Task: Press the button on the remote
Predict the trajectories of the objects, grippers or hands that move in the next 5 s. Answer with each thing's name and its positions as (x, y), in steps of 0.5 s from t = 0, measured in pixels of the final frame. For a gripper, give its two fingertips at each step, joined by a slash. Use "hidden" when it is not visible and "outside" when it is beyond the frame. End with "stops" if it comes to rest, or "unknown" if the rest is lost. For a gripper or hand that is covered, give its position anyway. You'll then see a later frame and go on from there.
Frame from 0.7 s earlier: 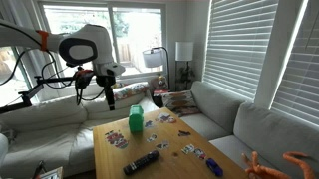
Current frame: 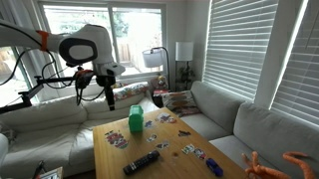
gripper: (113, 110)/(111, 101) (130, 111)/(128, 103) (140, 121)/(136, 114) (144, 128)/(142, 125) (146, 132)/(146, 132) (151, 140)/(151, 140) (153, 145)/(153, 145) (155, 147)/(154, 147) (155, 148)/(155, 148) (155, 150)/(155, 150) (155, 151)/(155, 151)

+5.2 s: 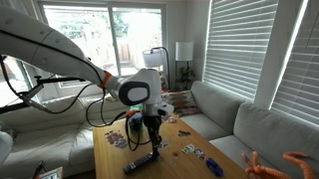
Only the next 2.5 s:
gripper: (156, 151)/(155, 151) (156, 151)/(156, 151) (156, 152)/(156, 152) (157, 149)/(157, 149) (160, 146)/(156, 140) (162, 136)/(154, 127)

